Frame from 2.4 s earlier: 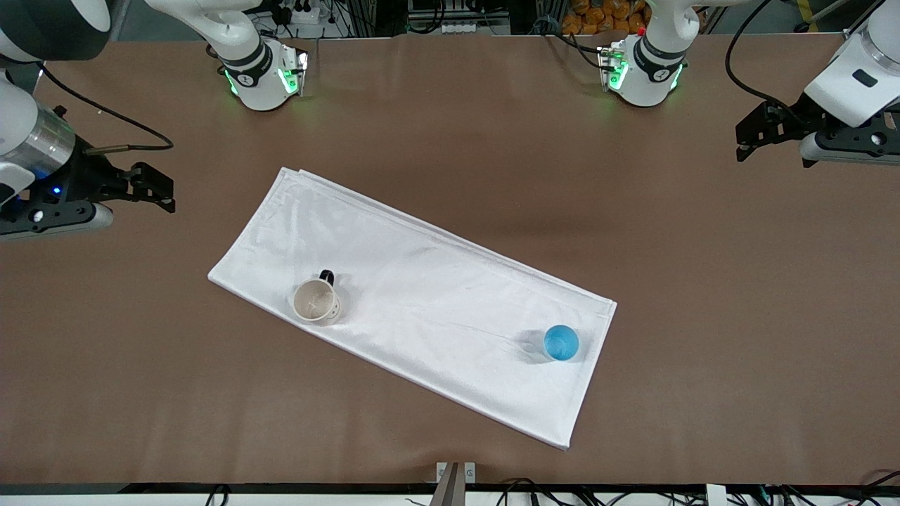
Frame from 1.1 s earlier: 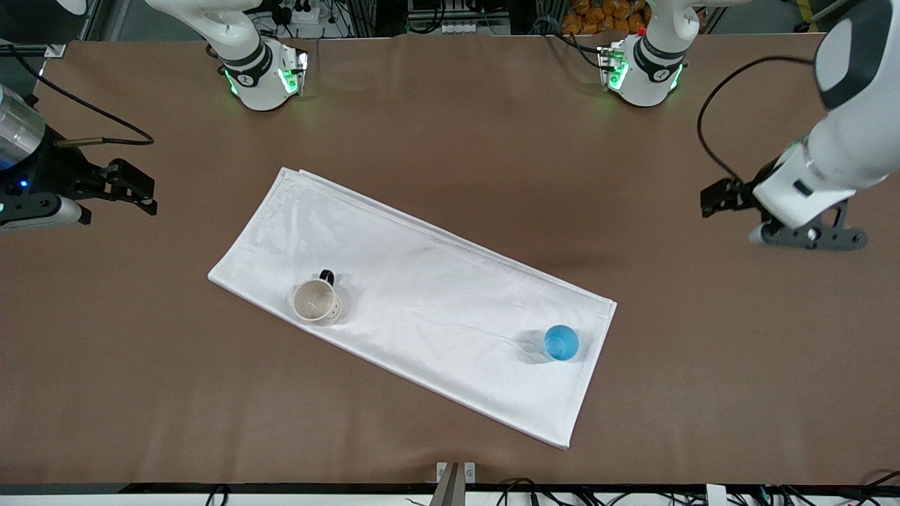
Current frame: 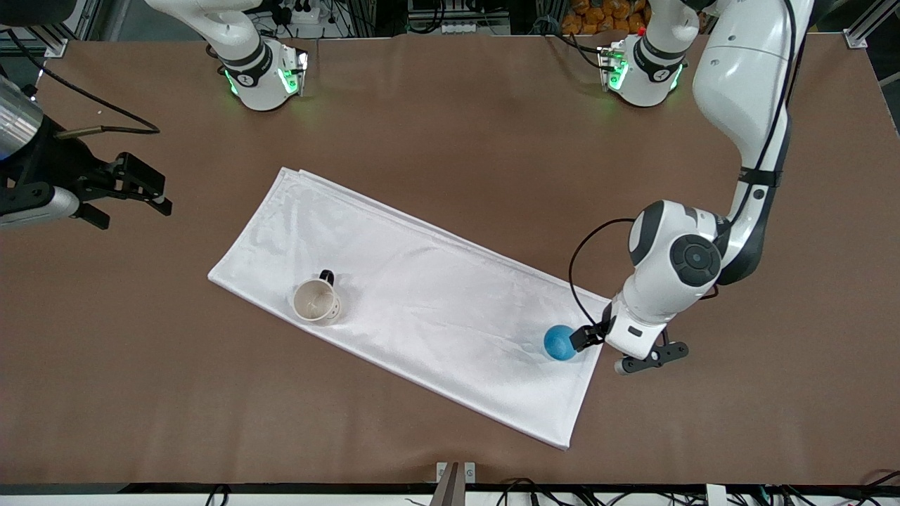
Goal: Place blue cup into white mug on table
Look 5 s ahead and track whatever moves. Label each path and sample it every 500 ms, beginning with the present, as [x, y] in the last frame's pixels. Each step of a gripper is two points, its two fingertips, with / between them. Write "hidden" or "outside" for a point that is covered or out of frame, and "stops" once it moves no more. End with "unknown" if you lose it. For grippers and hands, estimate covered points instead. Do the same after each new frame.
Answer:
blue cup: [561, 343] [561, 343] [567, 344] [597, 340] [623, 311] [640, 282] [641, 259] stops
white mug: [316, 299] [316, 299] [316, 299] [316, 299] [316, 299] [316, 299] [316, 299] [330, 299] [394, 262] [457, 224] [491, 211]
robot's left gripper: [578, 348]/[616, 337] [557, 340]/[593, 330] [568, 340]/[588, 334] [604, 339]/[607, 338] [640, 316]/[644, 316] [654, 281]/[658, 280] [656, 255]/[660, 254] stops
robot's right gripper: [111, 223]/[169, 211] [120, 234]/[176, 222] [206, 249]/[253, 239] [288, 250]/[327, 247] [295, 253]/[332, 255] [298, 262]/[332, 267] [308, 273]/[334, 278] [333, 275]/[340, 276] [397, 239]/[405, 239] [458, 193]/[465, 192] [489, 184]/[497, 183]

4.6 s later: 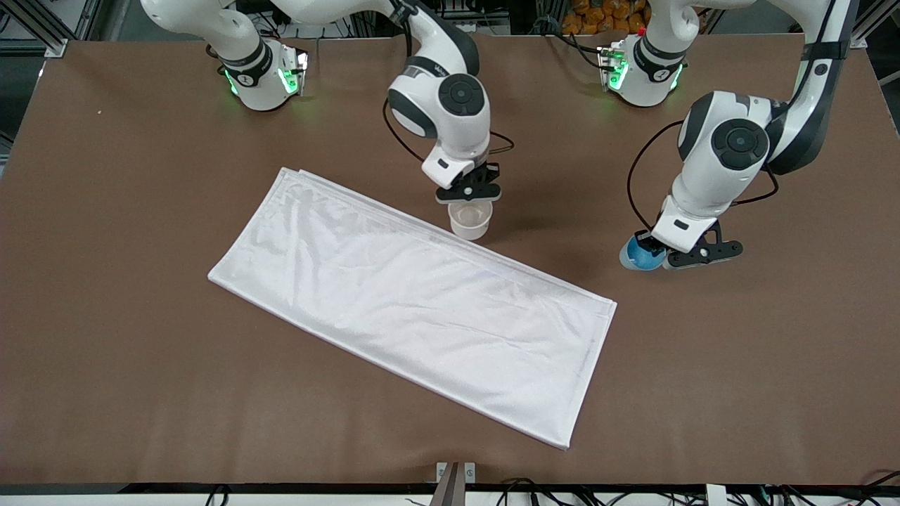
blue cup: [640, 253] [640, 253] [633, 250] [604, 234] [548, 208] [512, 195] [505, 202] stops
white mug: [470, 216] [497, 209] stops
robot's left gripper: [654, 253]/[658, 252] [654, 253]/[657, 252] [652, 253]/[656, 252] [616, 232]/[620, 231] [560, 205]/[564, 204] [524, 184]/[527, 183] [512, 199]/[520, 195] [529, 253]/[560, 233] [576, 248]/[618, 228] [655, 235]/[704, 228] [708, 213]/[758, 208]
robot's right gripper: [465, 189]/[472, 188] [492, 182]/[500, 181] [497, 180]/[512, 179] [480, 172]/[519, 171] [392, 139]/[442, 139] [223, 174]/[279, 175] [105, 192]/[163, 189] [118, 189]/[175, 185] [127, 191]/[185, 186] [127, 197]/[184, 194] [125, 198]/[183, 195]

